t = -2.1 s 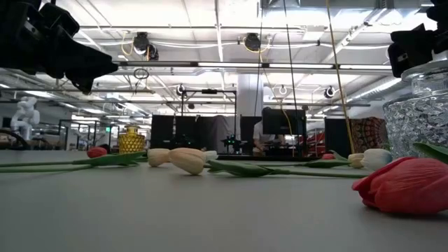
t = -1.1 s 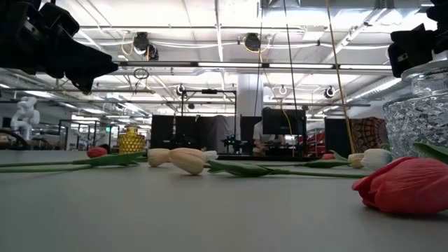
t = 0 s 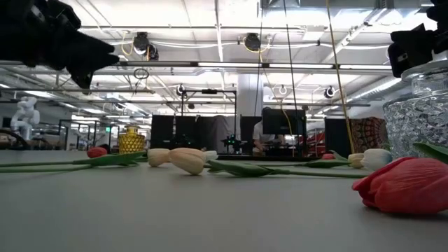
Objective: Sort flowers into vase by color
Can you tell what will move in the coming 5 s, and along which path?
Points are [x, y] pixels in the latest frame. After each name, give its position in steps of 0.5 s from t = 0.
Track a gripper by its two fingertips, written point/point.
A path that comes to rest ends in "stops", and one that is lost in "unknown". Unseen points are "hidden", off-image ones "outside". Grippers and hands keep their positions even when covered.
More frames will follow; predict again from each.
robot's left gripper: [119, 59]/[114, 49] [115, 74]/[120, 68] [120, 81]/[124, 73] [124, 82]/[126, 73] [124, 82]/[126, 72] [124, 81]/[127, 73] [125, 69]/[128, 62] [125, 69]/[128, 61] [125, 69]/[128, 61] [125, 72]/[128, 65] [125, 73]/[128, 66]
robot's right gripper: [428, 14]/[394, 36] [428, 14]/[394, 36] [428, 14]/[394, 36] [428, 14]/[394, 36] [428, 14]/[394, 36] [426, 10]/[392, 32] outside/[390, 11] outside/[372, 15] [368, 15]/[361, 38] outside/[359, 16] outside

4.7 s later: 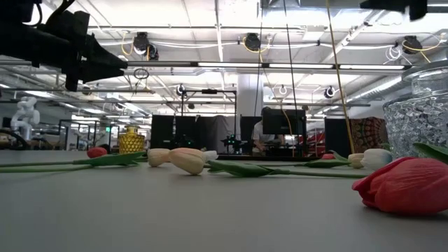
robot's left gripper: [125, 73]/[128, 66] [125, 73]/[128, 66] [125, 73]/[128, 66] [125, 73]/[128, 66] [124, 73]/[127, 67] [126, 73]/[128, 65] [125, 80]/[127, 72] stops
robot's right gripper: outside/[360, 5] outside outside outside outside [322, 28]/[330, 20] [338, 49]/[344, 39] [352, 56]/[357, 47] [334, 58]/[343, 52] [300, 67]/[307, 67] [318, 60]/[325, 63]

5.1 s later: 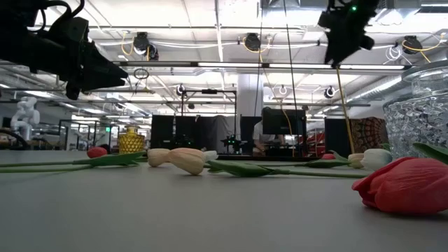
red tulip with green stem: [346, 157] [346, 157] [346, 157] [346, 157] [346, 157] [346, 157] [346, 157] [346, 157] [342, 157] [340, 157] [328, 150]
robot's right gripper: [327, 65]/[333, 68] [338, 85]/[345, 86] [333, 108]/[338, 108] [345, 135]/[351, 134] [346, 146]/[353, 145] [343, 146]/[350, 147] [348, 162]/[355, 162] [347, 167]/[354, 166] [349, 166]/[351, 166] [350, 166]/[350, 166] [333, 152]/[333, 152]

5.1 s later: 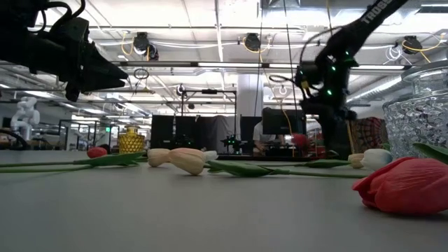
red tulip with green stem: [325, 148] [277, 92] hidden hidden hidden hidden [263, 30] [231, 33] [223, 34] stops
robot's left gripper: [125, 84]/[127, 77] [126, 84]/[127, 76] [126, 82]/[128, 74] [128, 74]/[129, 66] [128, 74]/[129, 66] [130, 64]/[131, 55] [140, 35]/[139, 26] [165, 8]/outside outside outside outside
robot's right gripper: [325, 145]/[325, 145] [275, 93]/[275, 93] [228, 8]/[228, 8] outside outside outside [262, 3]/[262, 3] outside stops

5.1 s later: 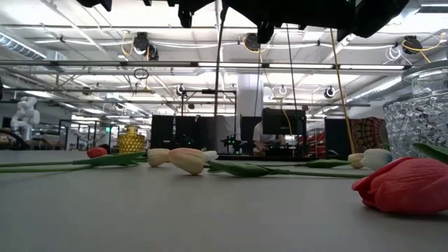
red tulip with green stem: [221, 34] [221, 34] [220, 34] [220, 34] [219, 34] [221, 34] [222, 34] [221, 34] [221, 34] [218, 36] [209, 40]
robot's left gripper: outside outside outside outside outside outside outside outside outside outside [222, 3]/[222, 3]
robot's right gripper: outside outside outside outside outside outside outside outside outside outside/[223, 6] [223, 4]/[222, 15]

